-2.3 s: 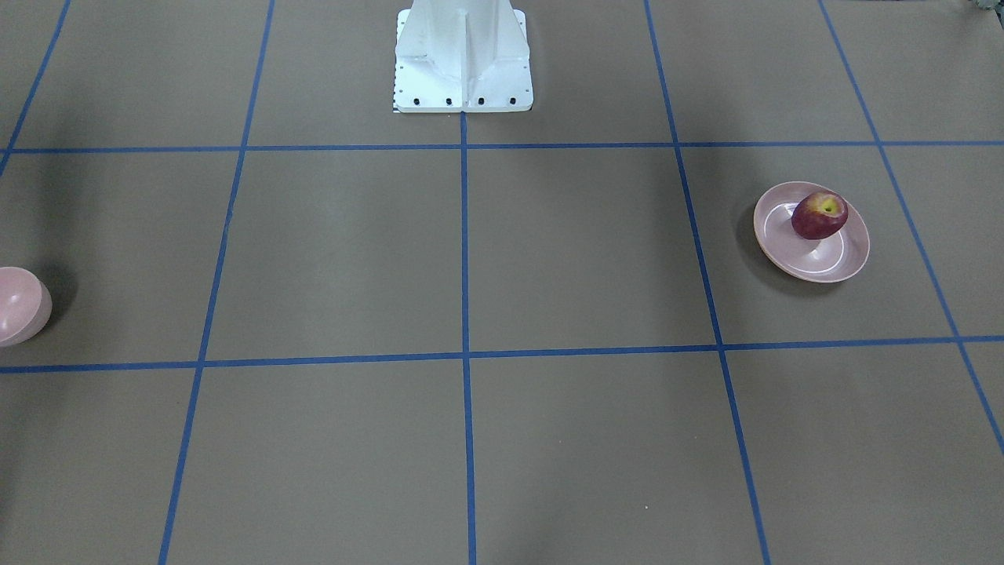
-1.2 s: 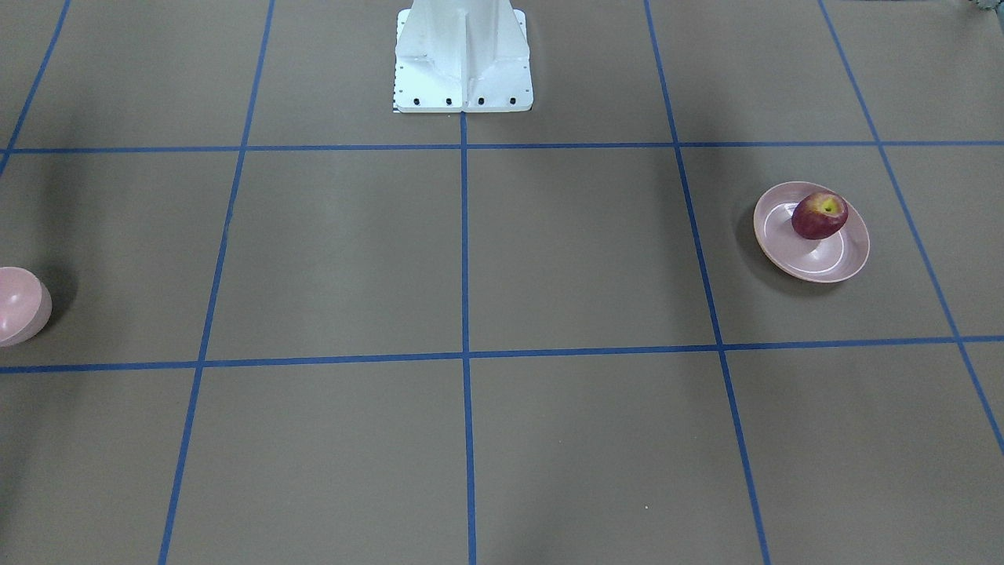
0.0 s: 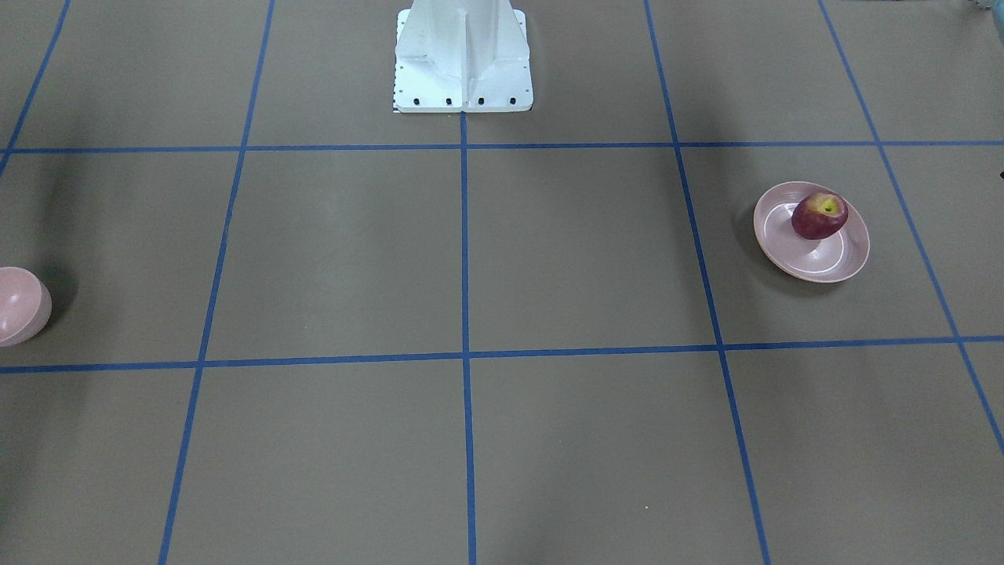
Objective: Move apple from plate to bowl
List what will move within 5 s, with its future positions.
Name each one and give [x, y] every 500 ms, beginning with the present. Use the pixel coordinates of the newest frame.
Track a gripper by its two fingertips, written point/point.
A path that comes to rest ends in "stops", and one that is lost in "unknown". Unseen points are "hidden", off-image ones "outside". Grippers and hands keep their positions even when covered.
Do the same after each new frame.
pink bowl: [9, 306] [9, 306] [9, 306] [9, 306] [9, 306] [11, 306] [23, 305] [166, 318] [321, 329] [469, 338] [466, 339]
left gripper: outside outside outside outside outside outside outside [206, 330]/[206, 311] [288, 331]/[295, 314] [432, 333]/[451, 318] [382, 321]/[393, 304]
right gripper: outside outside outside outside outside outside outside outside outside [964, 178]/[1000, 179] [928, 184]/[971, 187]

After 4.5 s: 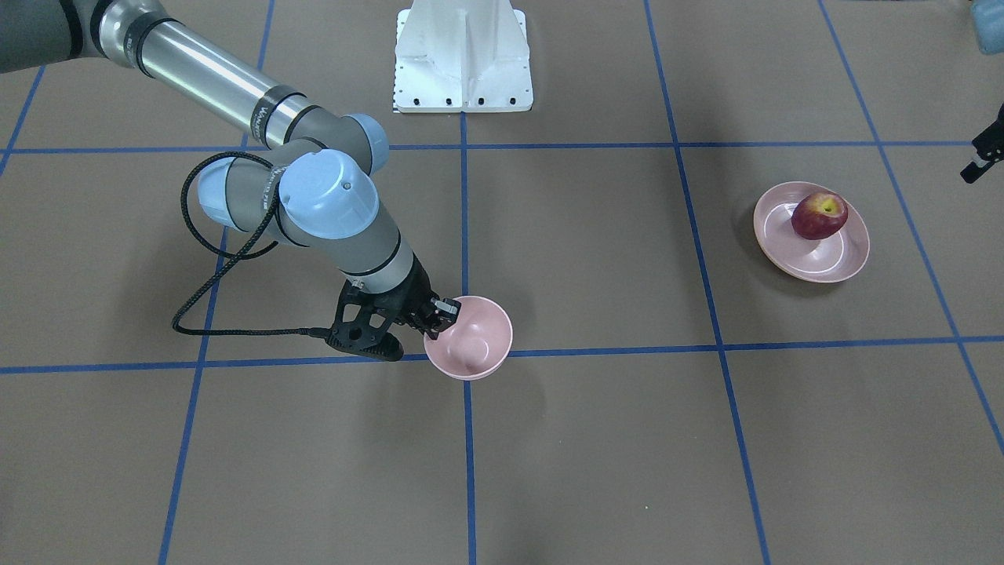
red apple: [819, 215] [819, 215] [819, 215] [819, 215] [819, 215] [819, 215] [819, 215] [819, 215] [819, 215] [785, 223] [690, 245]
left gripper: [436, 334]/[455, 319] [385, 322]/[397, 305] [335, 309]/[339, 291] [286, 297]/[285, 278] [254, 283]/[251, 264] [221, 269]/[217, 250] [195, 259]/[190, 241] [169, 256]/[164, 236] [107, 243]/[98, 220] [65, 235]/[55, 210] [60, 235]/[49, 210]
right gripper: [966, 177]/[1002, 179] [931, 183]/[973, 186] [896, 189]/[944, 193] [862, 195]/[916, 200] [845, 199]/[899, 205] [829, 204]/[883, 210] [814, 208]/[868, 214] [807, 209]/[860, 216] [804, 211]/[854, 217] [766, 221]/[815, 226] [669, 245]/[718, 249]

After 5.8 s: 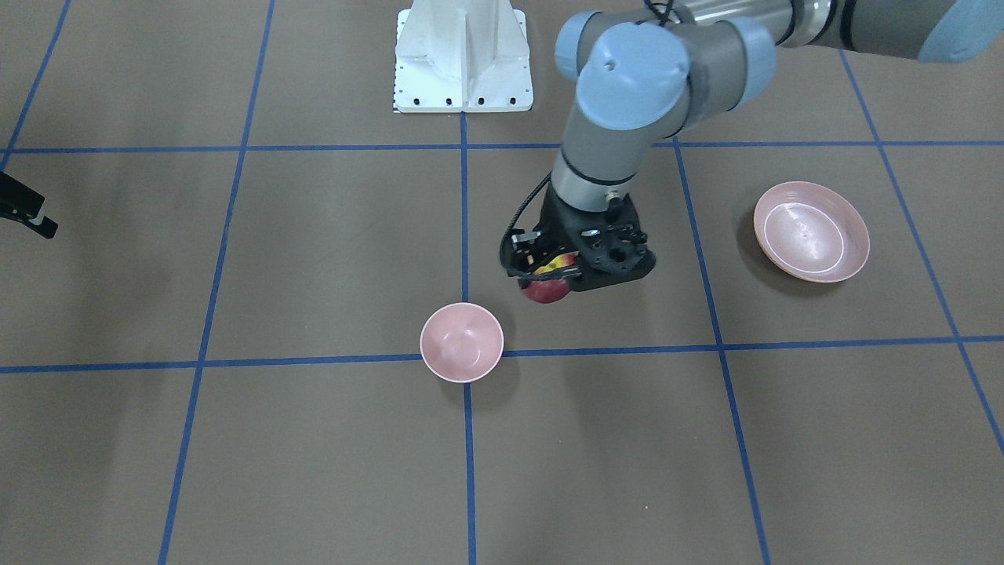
red apple: [547, 278] [463, 329] [463, 338] [463, 345] stops
right gripper: [522, 282]/[571, 284] [436, 335]/[488, 332] [437, 343]/[488, 339] [441, 341]/[492, 342] [448, 327]/[502, 337] [543, 275]/[607, 281] outside outside outside outside outside

